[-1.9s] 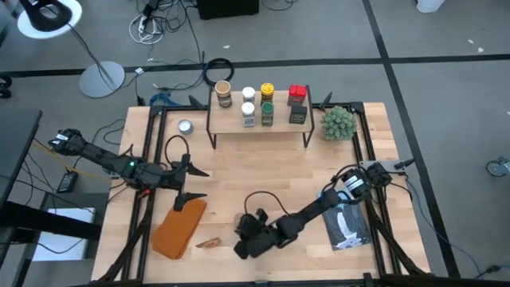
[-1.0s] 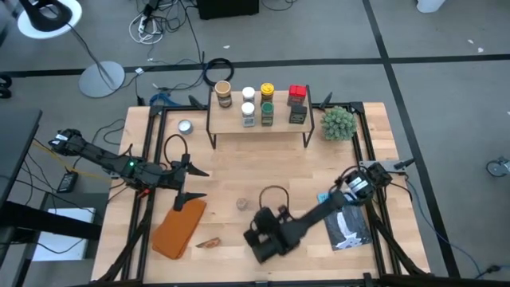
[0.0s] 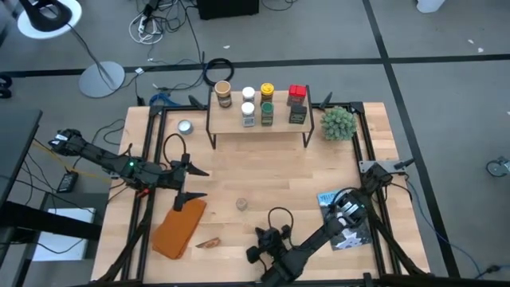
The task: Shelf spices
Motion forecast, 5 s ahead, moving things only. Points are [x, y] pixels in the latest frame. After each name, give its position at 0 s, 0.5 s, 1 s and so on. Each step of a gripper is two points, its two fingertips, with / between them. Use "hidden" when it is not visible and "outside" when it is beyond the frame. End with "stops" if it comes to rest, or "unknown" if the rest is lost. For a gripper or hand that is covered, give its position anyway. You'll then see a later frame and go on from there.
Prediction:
small glass spice shaker: [242, 205] [242, 205] [242, 205] [242, 205] [242, 205] [242, 203] [242, 199] [247, 194] [269, 175] [295, 147] hidden
robot's right gripper: [256, 228]/[256, 227] [246, 224]/[248, 223] [244, 223]/[247, 220] [242, 220]/[249, 213] [240, 209]/[250, 202] [240, 202]/[248, 196] [239, 200]/[247, 195] [240, 201]/[248, 195] [265, 177]/[275, 173] [291, 146]/[302, 144] [291, 134]/[302, 131]

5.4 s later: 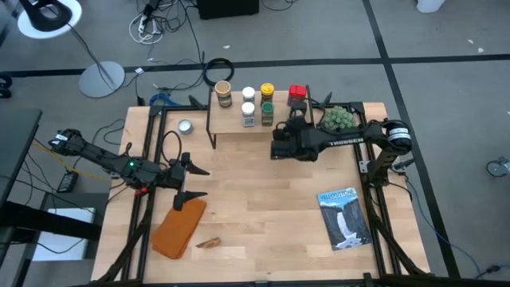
robot's left gripper: [210, 174]/[208, 193] [210, 174]/[208, 193] [210, 174]/[207, 193] [210, 174]/[208, 193] [210, 174]/[207, 193] [210, 174]/[208, 193] [210, 174]/[208, 193] [210, 172]/[207, 191] [210, 171]/[207, 189] [207, 194]/[202, 209] [206, 211]/[204, 227]
robot's right gripper: [292, 123]/[303, 122] [288, 123]/[298, 121] [288, 123]/[298, 121] [285, 124]/[299, 121] [277, 143]/[293, 136] [273, 188]/[288, 180] [269, 216]/[282, 205] [257, 229]/[268, 219] [254, 224]/[265, 212] stops

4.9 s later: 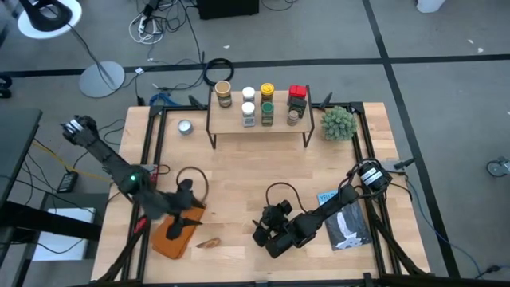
orange spice packet: [209, 243] [209, 243] [209, 243] [209, 243] [209, 243] [208, 238] [212, 199] [221, 157] [227, 130] [224, 108] [222, 111]
robot's left gripper: [205, 208]/[202, 223] [206, 223]/[207, 239] [206, 225]/[207, 240] [209, 224]/[210, 240] [208, 229]/[209, 244] [207, 231]/[207, 232] [209, 195]/[209, 195] [217, 146]/[217, 146] [226, 116]/[226, 116] [223, 107]/[223, 107] [220, 103]/[220, 103]

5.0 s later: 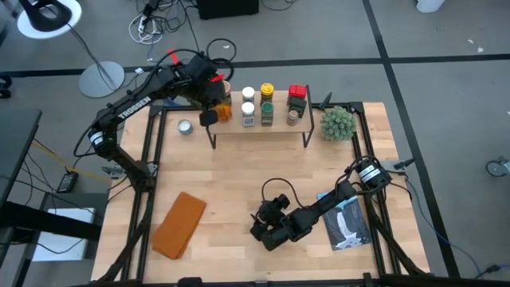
robot's left gripper: [220, 103]/[220, 103] [220, 102]/[220, 102] [221, 105]/[221, 106] [221, 103]/[222, 107] [222, 98]/[223, 102] [215, 91]/[216, 96] [196, 109]/[197, 114] [180, 140]/[180, 145] [190, 166]/[188, 170] [194, 164]/[193, 169] [200, 164]/[200, 169]
robot's right gripper: [252, 214]/[262, 202] [252, 215]/[262, 202] [252, 215]/[262, 202] [252, 215]/[262, 202] [252, 215]/[262, 202] [252, 215]/[262, 202] [252, 215]/[262, 202] [251, 216]/[261, 203] [250, 215]/[256, 199] [265, 189]/[264, 174] [272, 187]/[270, 172]

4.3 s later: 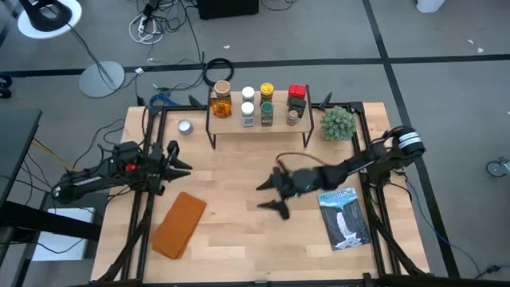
robot's left gripper: [192, 169]/[191, 174] [200, 164]/[199, 169] [200, 163]/[200, 168] [200, 165]/[200, 169] [200, 162]/[200, 167] [200, 162]/[201, 166] [200, 158]/[200, 162] stops
robot's right gripper: [257, 207]/[256, 191] [270, 186]/[269, 171] [276, 192]/[271, 177] [298, 183]/[295, 170] [302, 183]/[303, 168] [312, 181]/[313, 166] [319, 180]/[320, 165] stops

